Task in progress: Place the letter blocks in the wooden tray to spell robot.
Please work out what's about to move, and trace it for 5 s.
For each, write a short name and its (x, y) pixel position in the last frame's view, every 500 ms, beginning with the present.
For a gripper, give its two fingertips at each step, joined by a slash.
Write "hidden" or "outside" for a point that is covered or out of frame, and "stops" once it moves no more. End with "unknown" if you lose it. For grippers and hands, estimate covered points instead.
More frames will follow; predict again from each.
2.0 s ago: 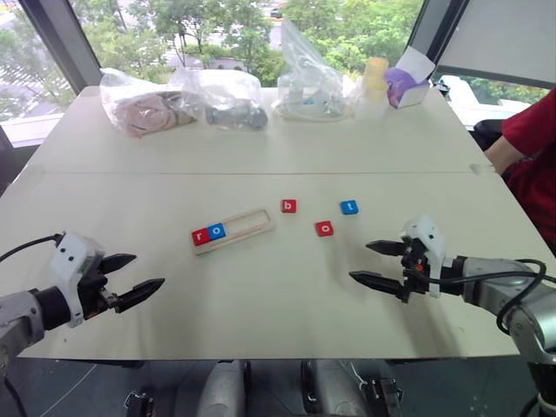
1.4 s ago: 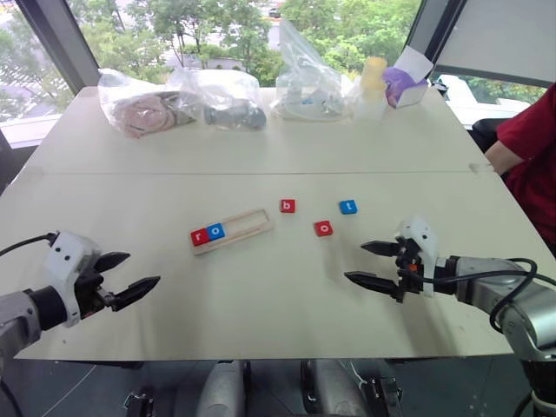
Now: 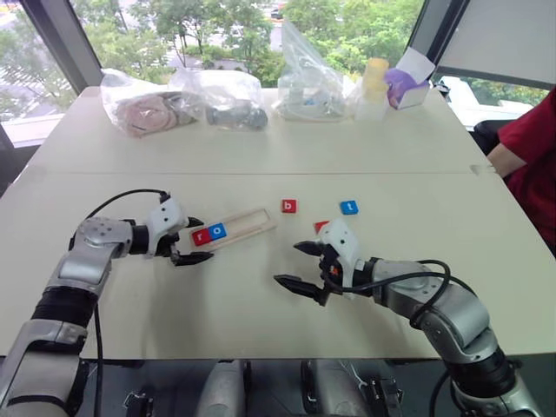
wooden tray: (234, 231) (249, 242) (264, 251) stops
red letter r block: (202, 236) (218, 242) (233, 246) (234, 250) (231, 252) stops
blue letter o block: (217, 231) (237, 240) (253, 246) (254, 249) stops
red letter b block: (288, 206) (287, 206) (286, 206) (285, 206) (282, 206) (294, 206) (330, 210) (367, 214) (366, 244) stops
left gripper: (204, 223)/(215, 255) (222, 229)/(226, 261) (238, 233)/(237, 266) (232, 227)/(233, 263) (216, 206)/(226, 243) (225, 195)/(242, 232) (248, 202)/(264, 241) (272, 209)/(285, 250) (280, 221)/(289, 261) (273, 219)/(281, 259) (259, 221)/(266, 261)
right gripper: (293, 246)/(273, 277) (325, 235)/(301, 258) (346, 227)/(317, 243) (319, 208)/(291, 225) (290, 190)/(264, 202) (301, 199)/(278, 206) (336, 204)/(316, 212) (371, 209)/(354, 217) (375, 232)/(351, 236) (379, 224)/(354, 236) (374, 227)/(365, 262)

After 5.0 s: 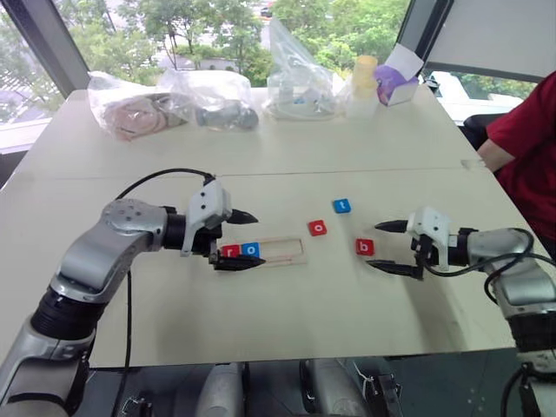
red letter b block: (365, 247) (363, 250) (299, 228) (273, 247) (272, 248) (271, 249) (269, 249) stops
red letter o block: (317, 228) (319, 228) (321, 228) hidden hidden hidden (325, 229) (321, 228) (328, 227) (370, 237) (374, 244)
left gripper: (259, 221)/(266, 261) (239, 225)/(246, 264) (192, 223)/(203, 259) (190, 228)/(204, 264) (194, 224)/(209, 260) (200, 221)/(215, 257) (213, 214)/(227, 252) (261, 197)/(278, 235) (259, 203)/(275, 240) (267, 205)/(282, 243) (267, 209)/(278, 248)
right gripper: (374, 227)/(365, 262) (357, 242)/(354, 259) (295, 219)/(291, 238) (268, 236)/(266, 255) (275, 222)/(270, 245) (284, 203)/(274, 231) (314, 183)/(293, 210) (330, 215)/(302, 228) (330, 219)/(318, 232) (377, 226)/(358, 235) (383, 208)/(350, 221)

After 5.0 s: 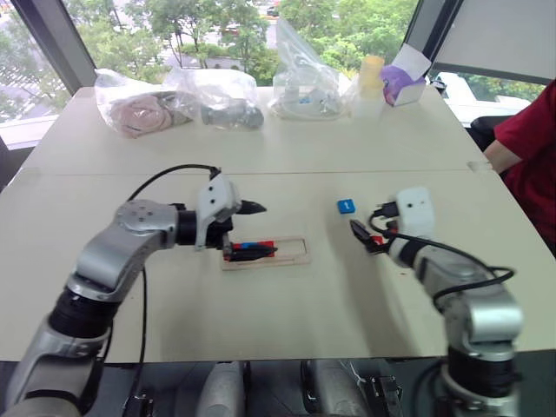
red letter o block: (374, 244) (374, 244) (376, 244) (308, 232) (281, 253) (287, 245) (285, 245) (283, 246) (282, 243) (282, 242) (278, 240)
left gripper: (267, 209)/(278, 248) (247, 219)/(253, 262) (235, 224)/(242, 266) (211, 224)/(219, 265) (215, 228)/(223, 269) (217, 227)/(227, 268) (217, 224)/(228, 264) stops
right gripper: (383, 208)/(350, 221) (375, 226)/(365, 259) (369, 235)/(367, 253) (305, 222)/(301, 242) (276, 243)/(277, 263) (281, 235)/(280, 255) (280, 235)/(280, 255) (278, 233)/(278, 257) (279, 224)/(278, 258) (282, 230)/(280, 268) (279, 233)/(278, 272)

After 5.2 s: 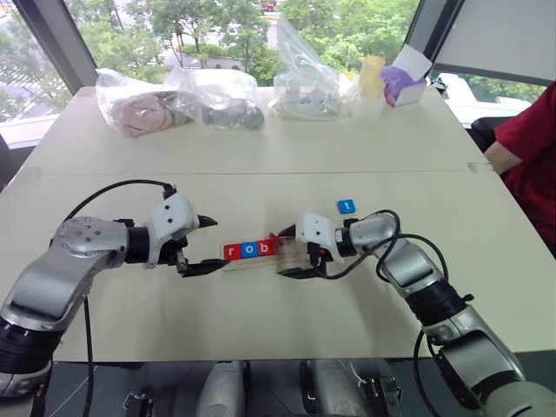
left gripper: (218, 223)/(230, 262) (218, 222)/(230, 261) (217, 221)/(229, 259) (216, 221)/(227, 259) (215, 221)/(226, 260) (215, 221)/(226, 260) (215, 221)/(226, 260) (215, 222)/(227, 260) (239, 204)/(254, 242) (261, 196)/(275, 234) (263, 203)/(276, 240)
right gripper: (277, 235)/(277, 273) (278, 228)/(272, 263) (284, 226)/(268, 255) (286, 229)/(269, 252) (286, 232)/(277, 248) (288, 229)/(284, 249) (285, 225)/(281, 254) (281, 222)/(278, 259) (328, 198)/(306, 221) (352, 197)/(327, 207) (353, 204)/(335, 213)

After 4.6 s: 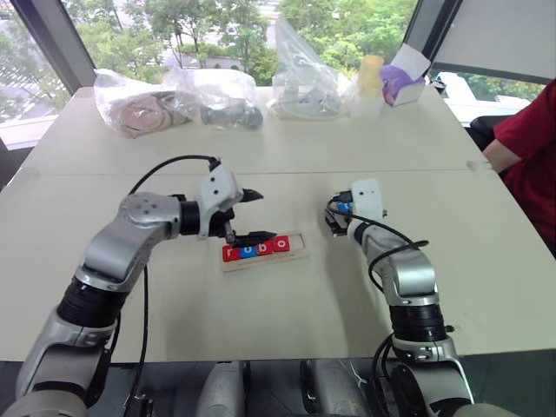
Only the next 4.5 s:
blue letter t block: (345, 207) (346, 210) (357, 225) (368, 239) (373, 245) (358, 238) (322, 236) (299, 241) (293, 241) (291, 241)
left gripper: (264, 196)/(277, 235) (263, 204)/(275, 242) (258, 210)/(265, 250) (252, 216)/(255, 259) (232, 212)/(237, 255) (211, 207)/(220, 247) (197, 218)/(209, 256) (194, 226)/(208, 263) (198, 224)/(213, 261) (202, 225)/(216, 261)
right gripper: (352, 199)/(328, 208) (353, 205)/(336, 215) (365, 210)/(348, 228) (377, 214)/(359, 241) (378, 225)/(367, 257) (358, 227)/(353, 251) (319, 228)/(318, 246) (294, 232)/(296, 251) (288, 233)/(289, 252) (286, 232)/(288, 251)

